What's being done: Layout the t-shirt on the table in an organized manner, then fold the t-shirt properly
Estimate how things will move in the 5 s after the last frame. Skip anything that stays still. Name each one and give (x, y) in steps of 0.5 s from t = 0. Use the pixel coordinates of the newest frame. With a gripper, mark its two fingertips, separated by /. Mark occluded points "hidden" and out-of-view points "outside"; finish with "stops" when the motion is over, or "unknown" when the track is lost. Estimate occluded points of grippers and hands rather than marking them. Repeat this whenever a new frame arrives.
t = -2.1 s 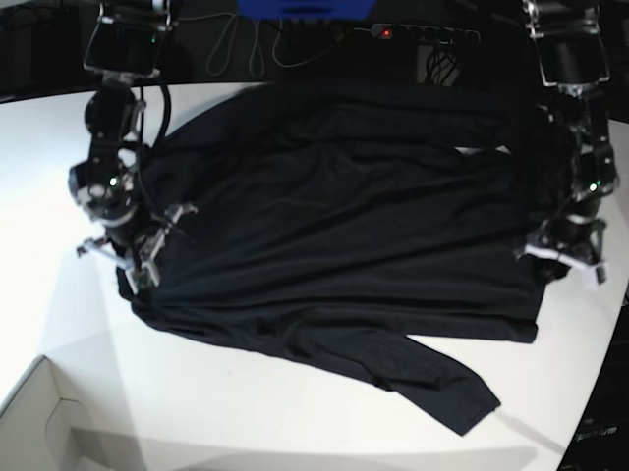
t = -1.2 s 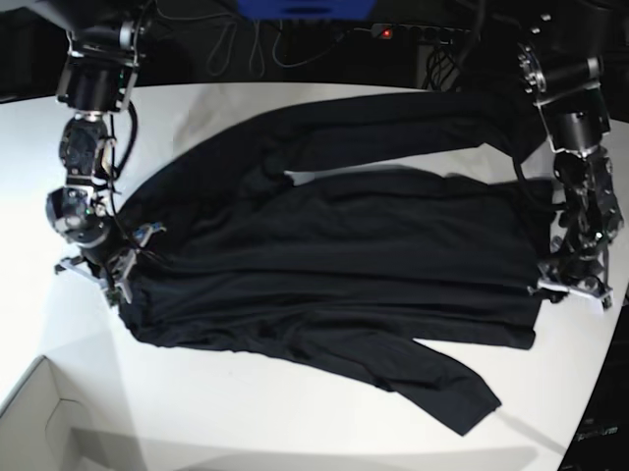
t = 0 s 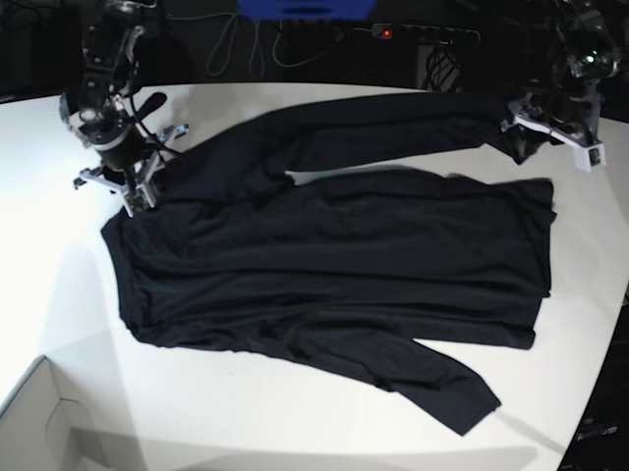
robot's left gripper: (548, 144)/(521, 151) (548, 180)/(522, 189) (544, 134)/(518, 142) (544, 127)/(519, 136) (586, 185)/(561, 197) (566, 203)/(546, 219) (557, 211)/(539, 227) (546, 221)/(532, 231) (551, 207)/(537, 217) (552, 222)/(538, 232) (558, 215)/(545, 226)
robot's right gripper: (156, 191)/(146, 196) (170, 181)/(159, 185) (150, 164)/(139, 168) (149, 158)/(137, 162) stops

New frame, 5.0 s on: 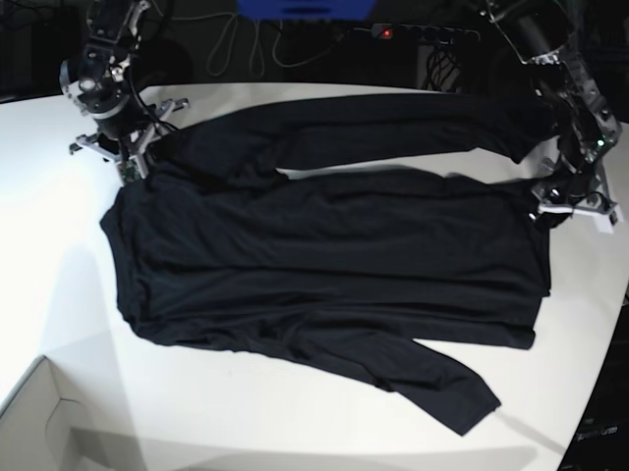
black long-sleeved t-shirt: (336, 239) (336, 239) (336, 239) (339, 238) (344, 236) (347, 234) (349, 233) (349, 233) (349, 233) (349, 233) (354, 231)
robot's left gripper: (558, 215)/(545, 226) (549, 213)/(537, 224) (545, 213)/(533, 224) (540, 221)/(539, 222) (561, 223)/(560, 223) (576, 198)/(575, 199) (573, 181)/(563, 191) (566, 171)/(555, 183) (564, 171)/(553, 183) (560, 181)/(559, 182) (593, 164)/(592, 165)

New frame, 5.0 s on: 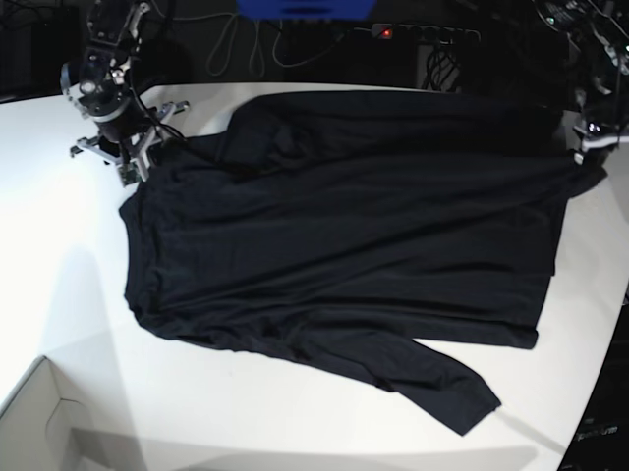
black long-sleeved t-shirt: (354, 231) (355, 229) (348, 227) (341, 226) stops
robot's left gripper: (593, 164)/(592, 165) (572, 128)/(571, 128) (568, 133)/(568, 133) (558, 138)/(558, 139) (554, 132)/(553, 133) (609, 165)/(601, 175) (520, 254)/(510, 260) (518, 297)/(509, 302) (523, 346)/(514, 351) (513, 256)/(503, 259) (515, 228)/(506, 231)
robot's right gripper: (153, 162)/(141, 166) (144, 175)/(132, 179) (175, 204)/(165, 207) (122, 195)/(113, 196) (117, 193)/(108, 194) (120, 193)/(112, 194) (132, 197)/(123, 199) (131, 197)/(123, 198) (107, 215)/(98, 217) (119, 227)/(109, 229) (154, 213)/(145, 216)

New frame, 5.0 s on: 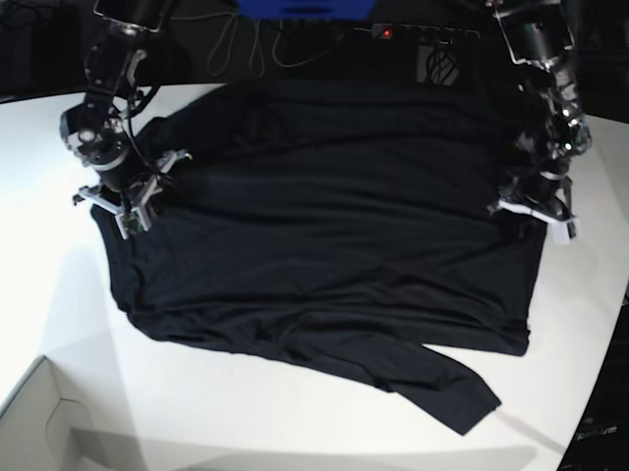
black long-sleeved t-shirt: (338, 226) (341, 227) (344, 228) (343, 228) (343, 228) (341, 228) (339, 228) (339, 228) (339, 232) (340, 244) (341, 255)
robot's left gripper: (515, 228)/(506, 231) (524, 258)/(515, 262) (552, 239)/(543, 243) (553, 138)/(522, 148) (520, 124)/(485, 123) (510, 124)/(506, 124) (512, 125)/(509, 125) (521, 124)/(518, 124) (547, 129)/(544, 129) (588, 147)/(586, 148) (595, 180)/(592, 181)
robot's right gripper: (154, 213)/(145, 216) (159, 207)/(150, 210) (116, 216)/(106, 218) (129, 192)/(120, 194) (130, 184)/(120, 186) (175, 153)/(158, 160) (213, 115)/(186, 128) (217, 114)/(201, 121) (193, 132)/(191, 133) (197, 151)/(195, 152) (203, 196)/(201, 197)

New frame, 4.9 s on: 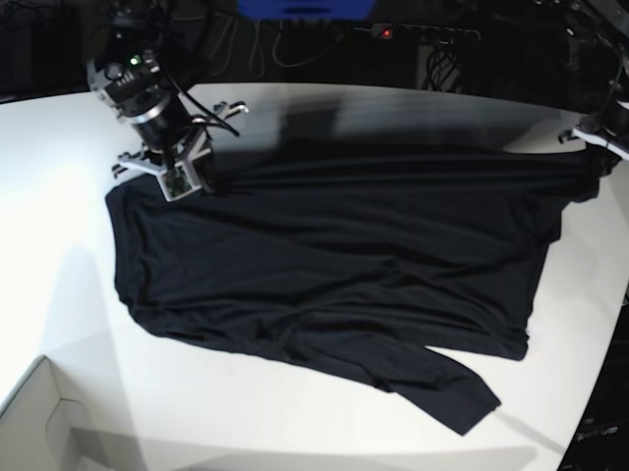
robot's left gripper: (595, 173)/(593, 174) (596, 191)/(593, 192) (588, 202)/(585, 203) (570, 223)/(567, 223) (570, 208)/(553, 212) (585, 196)/(569, 201) (589, 200)/(560, 212) (565, 207)/(536, 218) (555, 198)/(553, 199) (556, 188)/(554, 189) (560, 184)/(558, 185)
robot's right gripper: (203, 188)/(201, 188) (211, 208)/(209, 209) (216, 222)/(214, 223) (231, 220)/(229, 220) (218, 206)/(210, 210) (220, 211)/(196, 222) (253, 177)/(219, 195) (252, 171)/(218, 190) (291, 153)/(259, 175) (314, 143)/(284, 164) (299, 148)/(298, 149)

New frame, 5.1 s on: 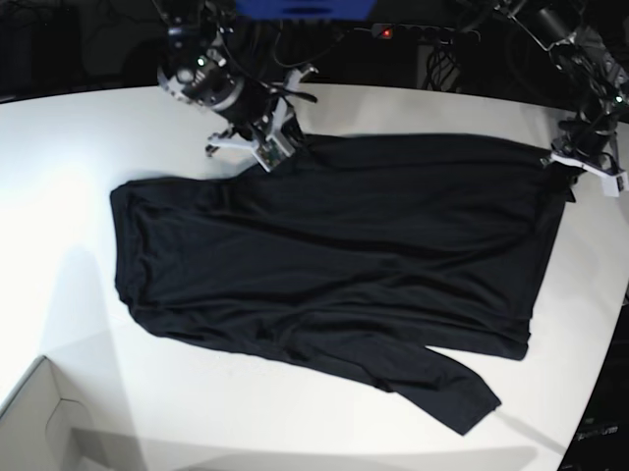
black long-sleeved t-shirt: (347, 252) (350, 248) (350, 248) (350, 241) (351, 234) (352, 228) (356, 224) (362, 220) (361, 223) (359, 236) (358, 240)
robot's left gripper: (560, 184)/(558, 185) (566, 176)/(564, 177) (566, 177)/(564, 177) (566, 177)/(564, 178) (571, 168)/(569, 169) (580, 151)/(578, 151) (589, 153)/(587, 154) (600, 141)/(598, 142) (599, 151)/(597, 152) (605, 182)/(603, 182) (598, 227)/(596, 227)
robot's right gripper: (295, 142)/(294, 143) (292, 137)/(286, 142) (309, 137)/(283, 156) (289, 129)/(287, 131) (276, 106)/(274, 108) (276, 92)/(274, 93) (273, 89)/(271, 90) (273, 86)/(271, 88) (277, 93)/(275, 94) (277, 140)/(275, 142) (279, 175)/(277, 177)

